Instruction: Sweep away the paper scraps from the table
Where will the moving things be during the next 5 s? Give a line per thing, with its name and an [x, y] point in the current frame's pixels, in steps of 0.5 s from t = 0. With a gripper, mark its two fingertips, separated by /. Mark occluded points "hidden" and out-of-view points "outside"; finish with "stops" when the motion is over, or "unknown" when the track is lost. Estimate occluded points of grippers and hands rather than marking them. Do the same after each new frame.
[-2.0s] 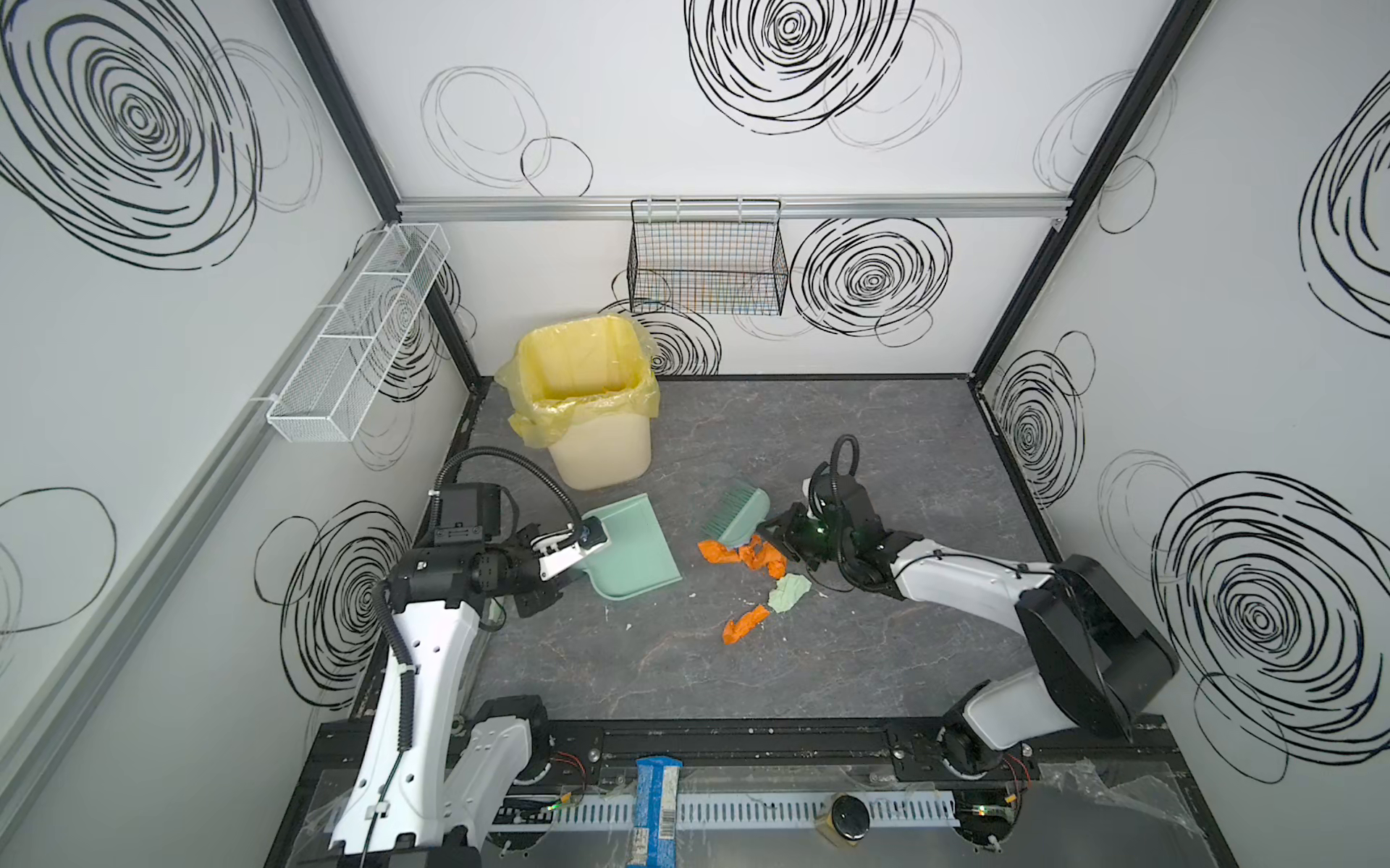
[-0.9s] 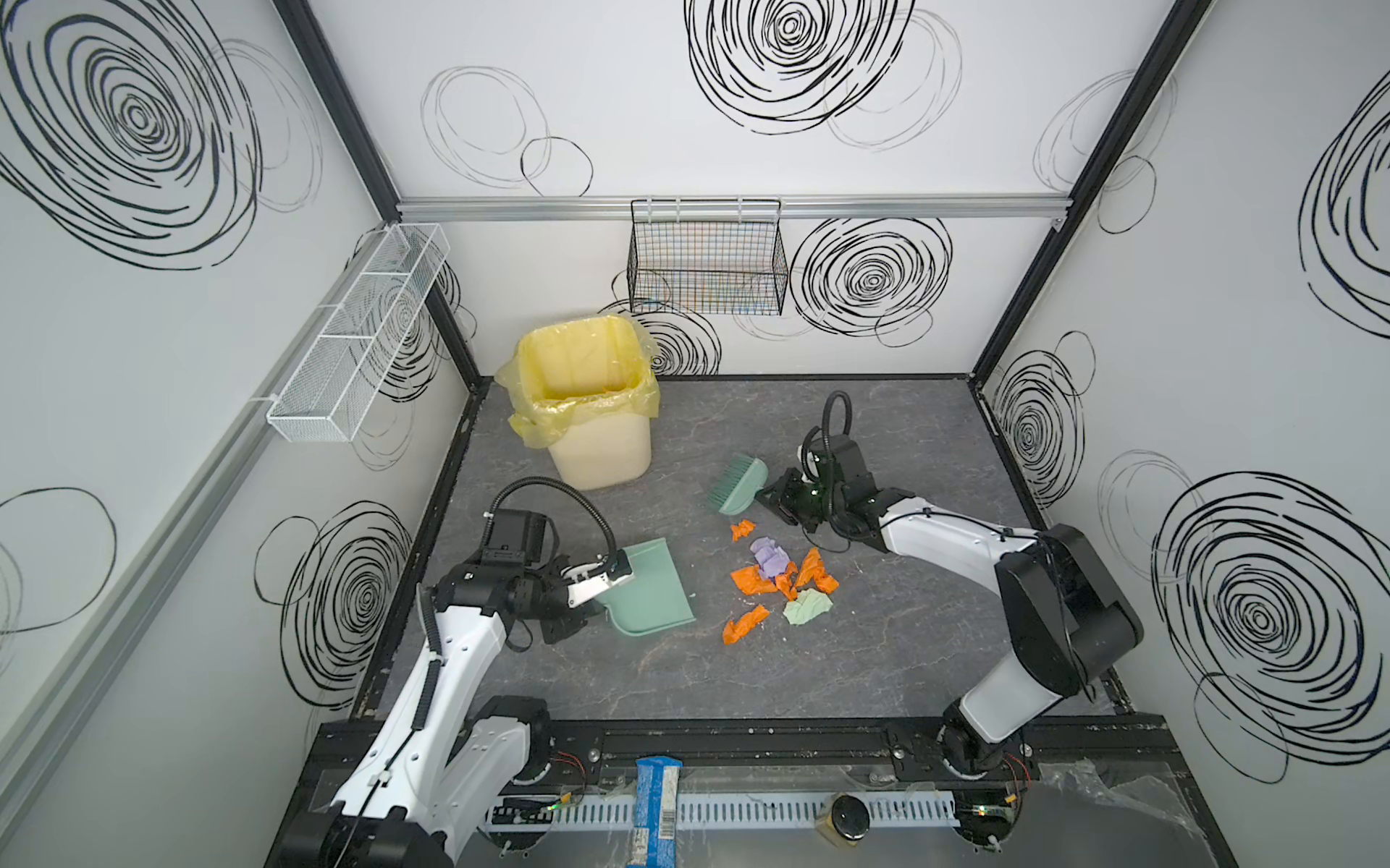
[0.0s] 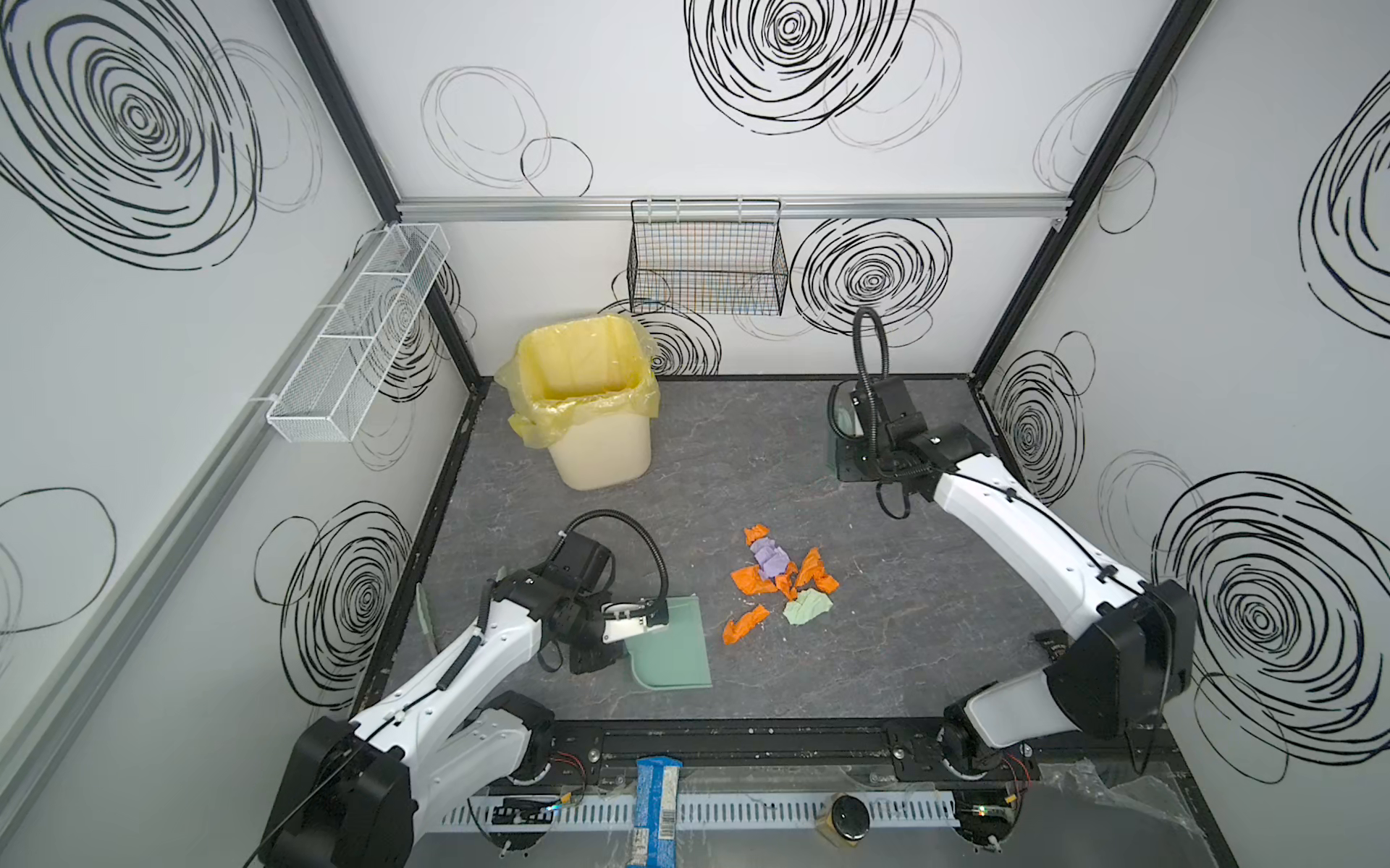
green dustpan: [658, 644] [678, 627] [691, 625] [704, 621] [712, 605] [710, 599] [704, 588] stops
green hand brush: [851, 454] [849, 534] [841, 562] [782, 590] [760, 588] [760, 558] [793, 542] [800, 512] [771, 526] [759, 551] [796, 567]
light green paper scrap: [806, 608] [806, 608] [806, 608] [788, 625] [782, 642] stops
purple paper scrap: [769, 558] [769, 558] [769, 558] hidden hidden [708, 586] [708, 575] stops
long orange paper scrap: [745, 625] [745, 625] [754, 623] [751, 634] [728, 627] [723, 623] [715, 614] stops
orange paper scrap: [756, 582] [756, 582] [756, 582] [743, 597] [719, 605] [710, 603] [699, 595] stops
orange paper scrap: [817, 573] [817, 573] [817, 577] hidden [751, 612] [738, 597] [756, 588] stops
small orange paper scrap: [756, 534] [756, 534] [756, 534] hidden hidden hidden [756, 534] [756, 534] [741, 542] [719, 558] [721, 564]
robot's left gripper: [622, 637]/[623, 655] [640, 621]/[642, 638] [652, 618]/[655, 634] [666, 611]/[669, 627] [678, 594]/[681, 611] [675, 592]/[679, 608] [667, 586]/[672, 601] stops
robot's right gripper: [851, 457]/[856, 457] [854, 529]/[859, 527] [832, 562]/[837, 560] [784, 587]/[789, 584] [761, 591]/[766, 589] [762, 561]/[767, 560] [793, 538]/[798, 537] [801, 501]/[806, 499] [765, 527]/[770, 524] [751, 531]/[756, 529] [813, 564]/[819, 562]

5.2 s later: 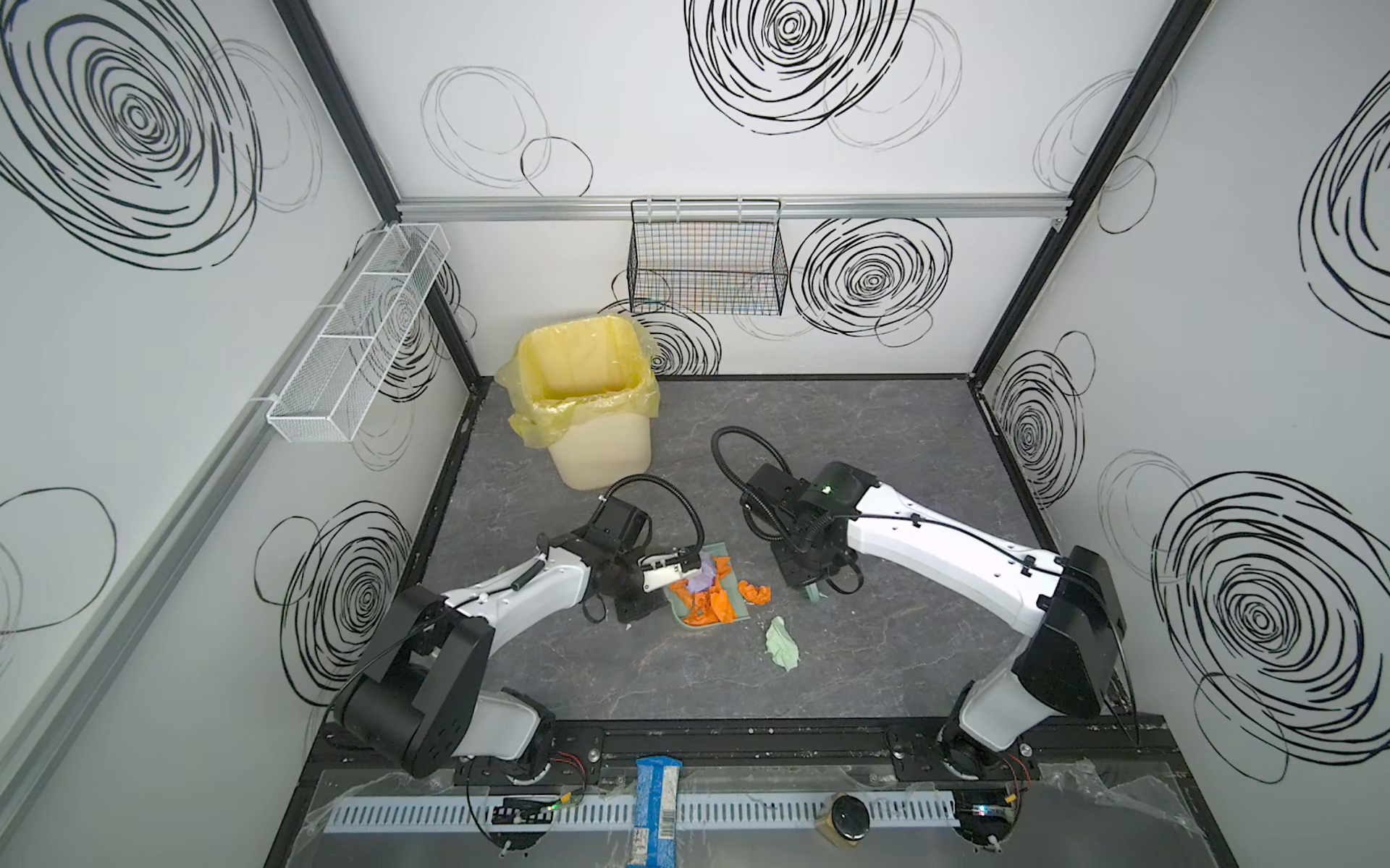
green dustpan: [697, 588] [703, 592] [698, 593] [691, 596] [687, 589] [685, 577] [672, 540] [640, 480] [594, 416] [565, 366] [565, 352]
green hand brush: [808, 573] [774, 580] [798, 592] [820, 614] [803, 605] [797, 573] [812, 535] [835, 517] [836, 542] [836, 556] [836, 564]
light green paper scrap: [782, 642] [779, 641] [778, 640] [775, 639] [768, 619] [763, 588] [762, 573] stops
purple paper scrap: [699, 577] [705, 583] [700, 583] [694, 583] [690, 576] [686, 564] [671, 525] [638, 463] [593, 400] [563, 354] [565, 343]
long orange paper scrap: [706, 616] [711, 622] [707, 623] [700, 624] [696, 617] [694, 605] [681, 569] [652, 509] [610, 443] [579, 394] [569, 378]
orange paper scrap: [691, 597] [695, 601] [690, 602] [683, 604] [680, 598] [677, 585] [663, 548] [632, 488] [586, 425] [557, 379] [558, 365]
orange paper scrap: [754, 592] [743, 596] [734, 600] [728, 602] [724, 595] [722, 581] [711, 546] [686, 488] [644, 424] [614, 379] [604, 371]
small orange paper scrap: [721, 566] [729, 571] [726, 572] [719, 574] [715, 567] [712, 553] [698, 516] [667, 456] [621, 394] [590, 351] [589, 343]
robot's left gripper: [661, 589]/[664, 604] [667, 593]/[670, 608] [667, 592]/[669, 607] [654, 595]/[656, 610] [649, 597]/[652, 612] [646, 590]/[650, 605] [634, 546]/[639, 562] [597, 485]/[603, 501] [550, 425]/[557, 440] [512, 366]/[520, 381] [519, 342]/[524, 358]
robot's right gripper: [806, 570]/[811, 568] [760, 577]/[765, 575] [801, 573]/[807, 572] [832, 615]/[838, 614] [818, 652]/[823, 651] [808, 590]/[813, 589] [820, 528]/[825, 527] [849, 533]/[853, 533] [849, 554]/[854, 554] [848, 569]/[852, 569] [848, 574]/[853, 575]

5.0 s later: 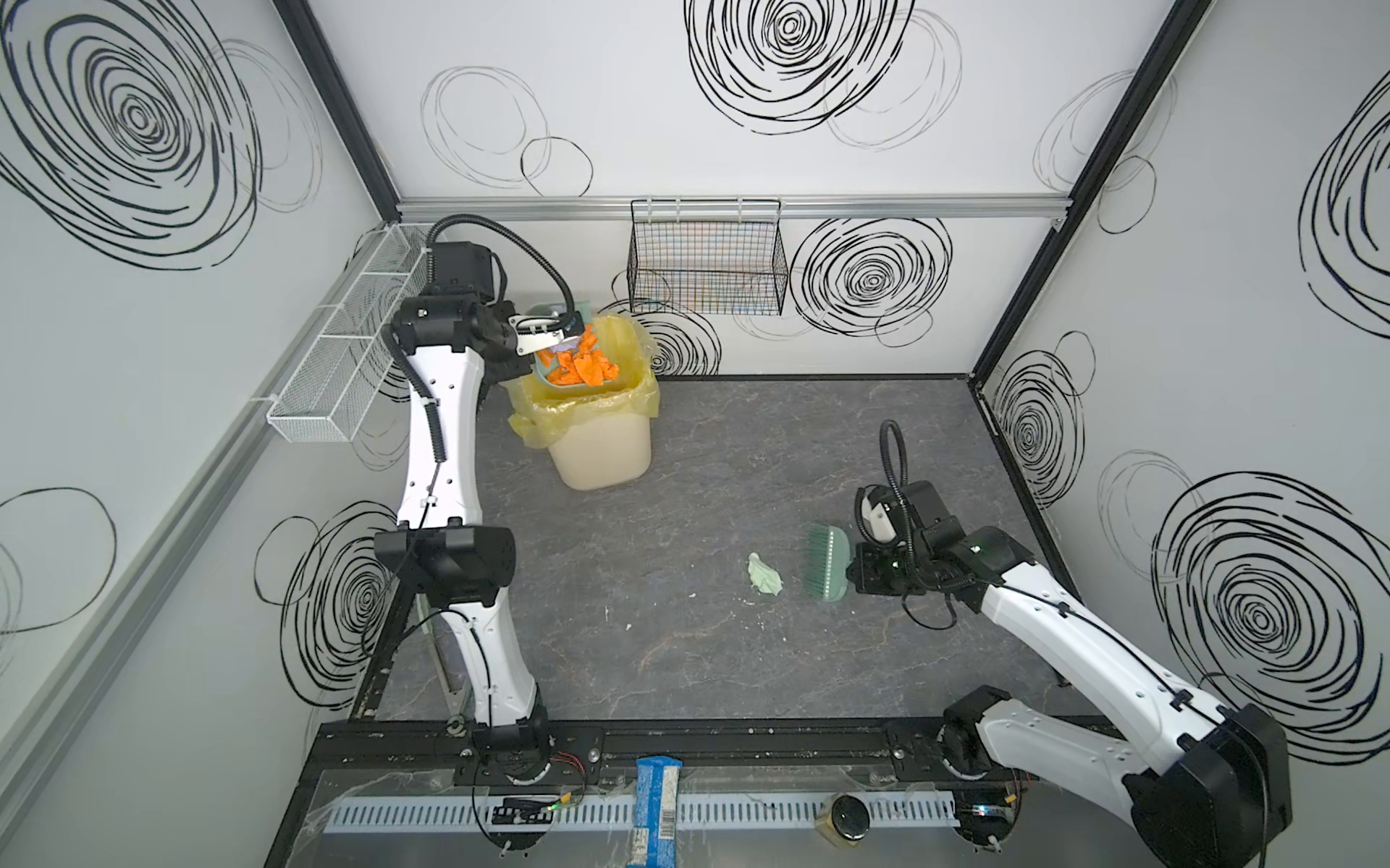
green dustpan: [565, 352] [546, 332] [531, 314] [587, 445] [651, 567] [683, 584] [693, 581] [693, 579] [663, 495] [595, 392] [553, 346]
green hand brush: [836, 564] [839, 564] [840, 562] [852, 540] [833, 538] [792, 561] [780, 554] [788, 535] [845, 524] [857, 535] [855, 539]
light green paper scrap: [764, 573] [764, 573] [764, 573] [764, 573] [764, 573] [761, 573] [741, 576] [710, 583] [678, 504] [607, 404] [568, 363]
purple paper scrap: [565, 343] [615, 349] hidden hidden hidden hidden hidden hidden hidden hidden hidden
robot's left gripper: [519, 342]/[524, 358] [504, 321]/[506, 339] [488, 298]/[491, 318] [550, 458]/[554, 477] [623, 576]/[625, 593] [648, 585]/[651, 601] [658, 581]/[662, 597] [657, 580]/[661, 595] [627, 499]/[633, 516] [541, 402]/[550, 419] [490, 329]/[496, 348]
robot's right gripper: [848, 574]/[853, 575] [850, 576]/[855, 576] [850, 573]/[855, 573] [858, 546]/[864, 546] [845, 538]/[850, 537] [812, 565]/[818, 563] [760, 577]/[765, 575] [791, 548]/[796, 548] [868, 538]/[873, 539] [867, 546]/[872, 547] [865, 549]/[870, 550]

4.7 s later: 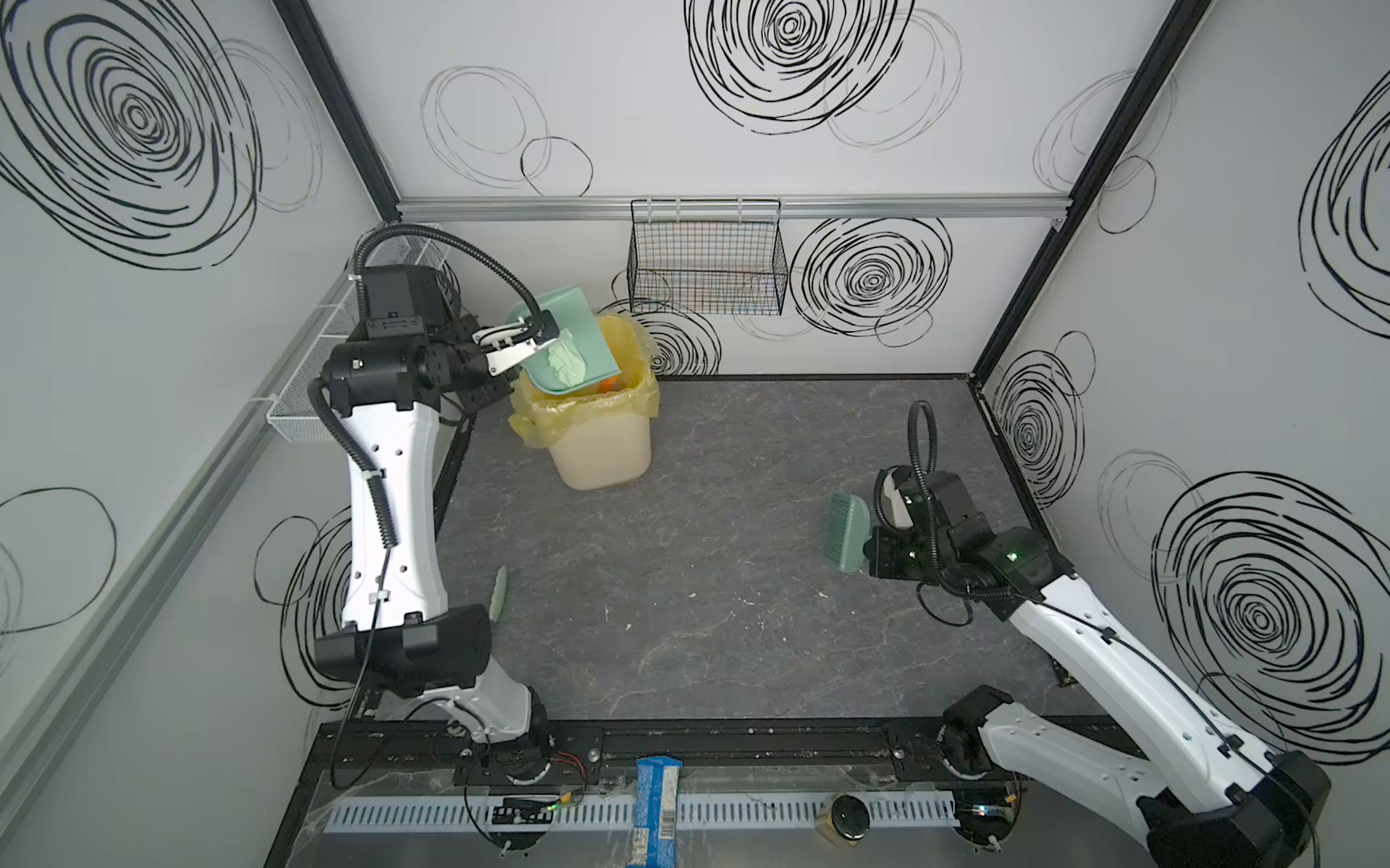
green dustpan: [556, 345] [551, 347] [545, 325] [589, 379] [691, 526] [714, 550] [728, 563] stops
green hand brush: [856, 536] [854, 541] [857, 540] [865, 514] [873, 468] [864, 483] [856, 497] [854, 507] [854, 515] stops
robot's left gripper: [508, 352]/[516, 370] [502, 330]/[504, 348] [501, 311]/[500, 329] [559, 374]/[564, 396] [657, 541]/[661, 559] [692, 573]/[695, 588] [695, 559]/[699, 573] [697, 556]/[701, 570] [693, 554]/[698, 571] [689, 554]/[694, 571] [672, 539]/[684, 586]
robot's right gripper: [866, 549]/[871, 549] [864, 553]/[868, 553] [865, 557]/[870, 558] [871, 532]/[875, 533] [892, 483]/[895, 485] [881, 497]/[883, 500] [872, 510]/[873, 513] [868, 525]/[876, 536] [866, 531]/[883, 551] [882, 542]/[918, 572] [895, 527]/[935, 556]

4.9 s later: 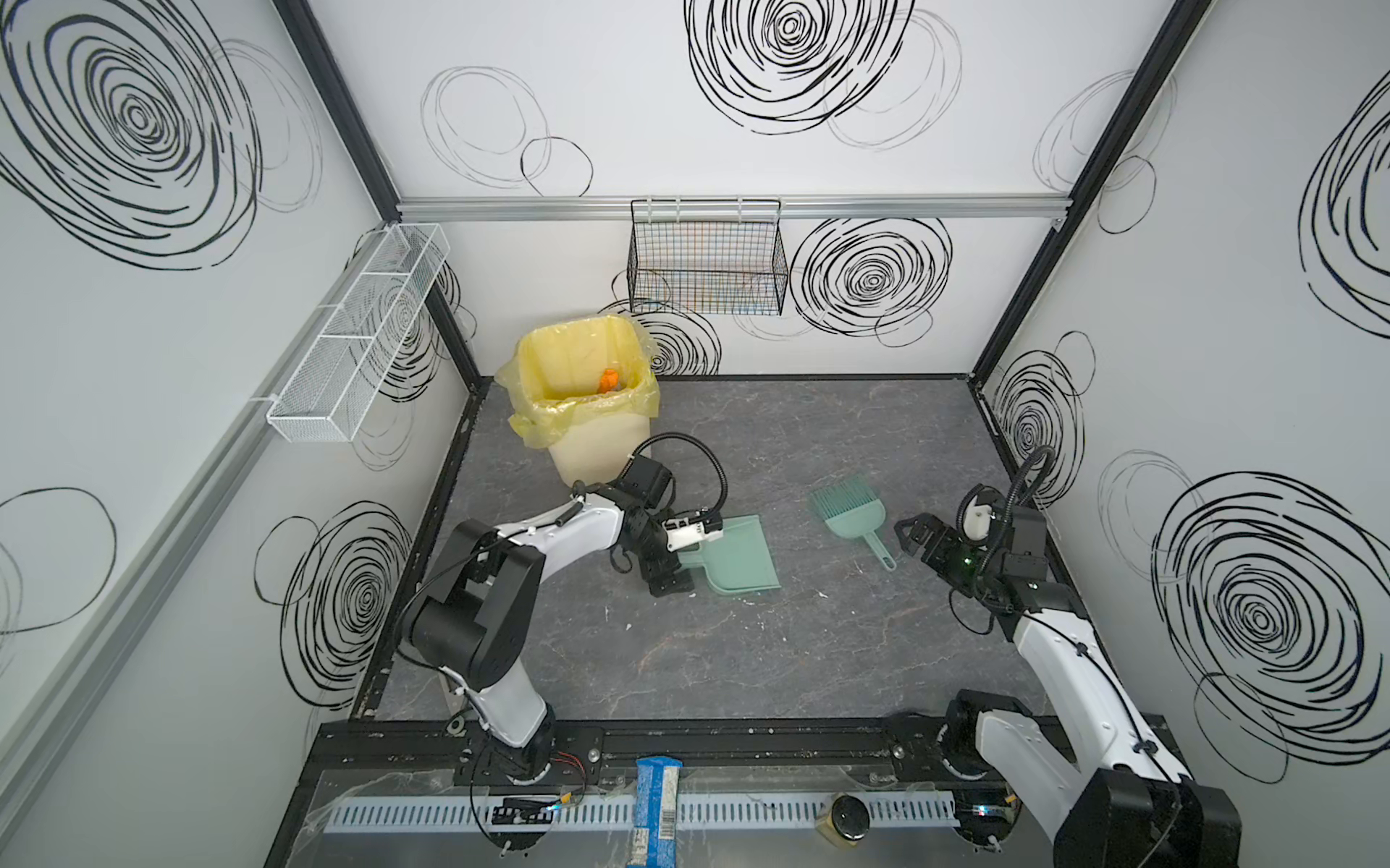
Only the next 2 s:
robot's left gripper: [678, 543]/[690, 589] [599, 470]/[633, 513] [553, 494]/[604, 505] stops
robot's right gripper: [896, 526]/[935, 555] [911, 496]/[956, 520] [940, 511]/[993, 534] [953, 510]/[1007, 536] [928, 497]/[984, 515]

